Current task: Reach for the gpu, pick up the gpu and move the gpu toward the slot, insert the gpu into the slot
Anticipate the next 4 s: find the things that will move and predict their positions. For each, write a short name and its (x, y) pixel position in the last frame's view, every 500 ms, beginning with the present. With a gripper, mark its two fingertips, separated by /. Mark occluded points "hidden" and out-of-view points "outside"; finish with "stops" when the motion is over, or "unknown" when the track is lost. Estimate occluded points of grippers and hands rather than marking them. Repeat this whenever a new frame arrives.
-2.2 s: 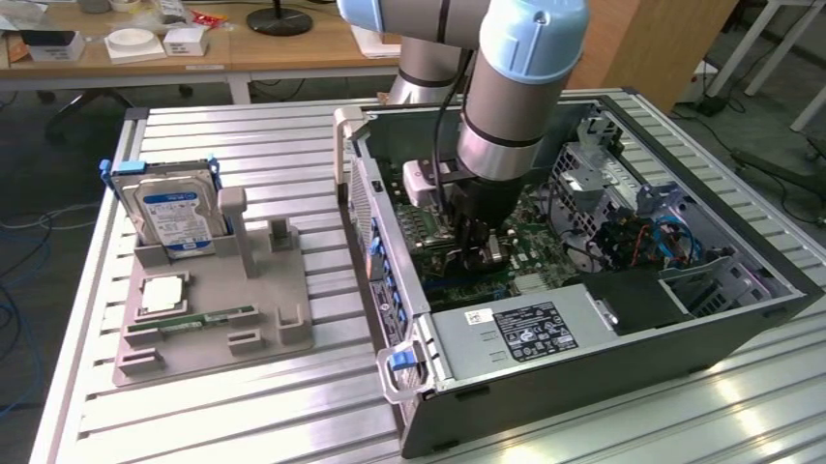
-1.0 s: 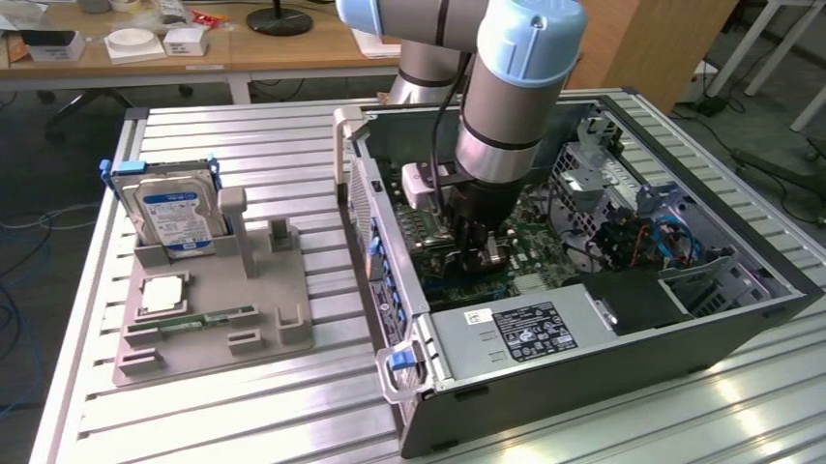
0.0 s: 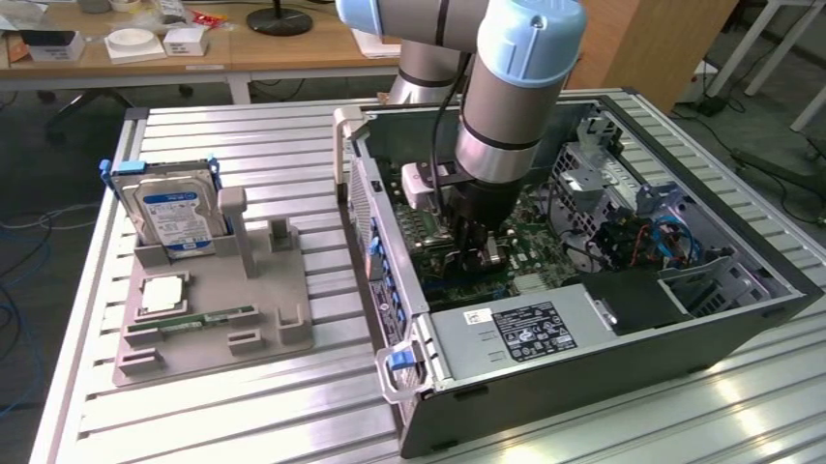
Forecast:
gripper: (456, 263)/(460, 274) (456, 263)/(460, 274) (456, 259)/(462, 274) (458, 252)/(465, 267) (461, 243)/(468, 258) (463, 239)/(469, 255) (465, 244)/(468, 250) stops

